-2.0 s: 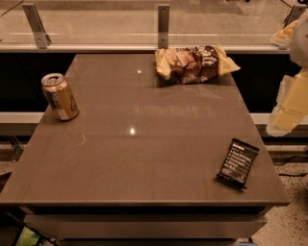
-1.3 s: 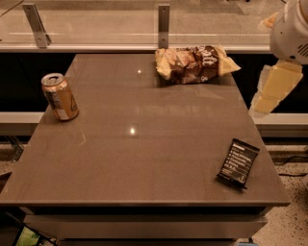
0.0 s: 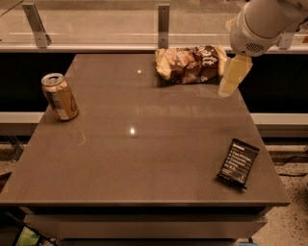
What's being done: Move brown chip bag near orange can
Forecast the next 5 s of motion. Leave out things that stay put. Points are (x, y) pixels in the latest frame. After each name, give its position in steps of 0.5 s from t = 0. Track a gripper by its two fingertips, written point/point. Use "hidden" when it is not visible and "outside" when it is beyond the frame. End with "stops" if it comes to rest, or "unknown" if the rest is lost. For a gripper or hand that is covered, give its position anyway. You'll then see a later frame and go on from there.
robot gripper: (224, 94)/(226, 26) (222, 94)/(227, 28) (220, 93)/(227, 29) (218, 93)/(225, 33) (217, 93)/(222, 37) (212, 90)/(217, 37) (209, 87)/(212, 36) (204, 86)/(207, 36) (199, 86)/(201, 36) (196, 86)/(197, 38) (193, 87)/(195, 41)

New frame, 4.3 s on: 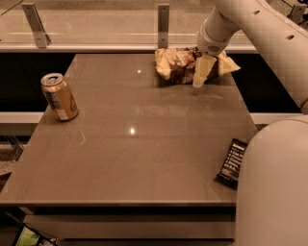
brown chip bag: (194, 65) (194, 65) (194, 65) (193, 65) (193, 64) (192, 63) (191, 63) (191, 65) (192, 66) (188, 69) (180, 74)
robot gripper: (197, 86)/(198, 37) (194, 87)/(196, 40) (191, 86)/(193, 43) (190, 81)/(191, 48) (190, 76)/(189, 52) (189, 73)/(188, 53) (187, 73)/(186, 53) (187, 73)/(186, 53) (188, 73)/(186, 53) (185, 76)/(183, 55) (178, 82)/(175, 60)

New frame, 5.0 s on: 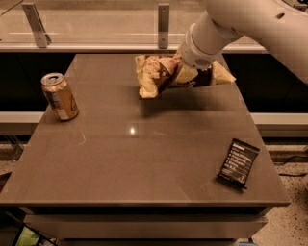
brown chip bag: (180, 74) (174, 78) (167, 82) (159, 87) (149, 91) (141, 94) (134, 97) (130, 96) stops
robot gripper: (178, 82)/(175, 60) (172, 86)/(169, 62) (167, 90)/(164, 65) (159, 95)/(156, 70) (148, 100)/(146, 75) (139, 103)/(137, 79) (131, 105)/(129, 82) (128, 106)/(126, 82) (128, 106)/(126, 82) (128, 113)/(126, 78) (128, 130)/(129, 65)

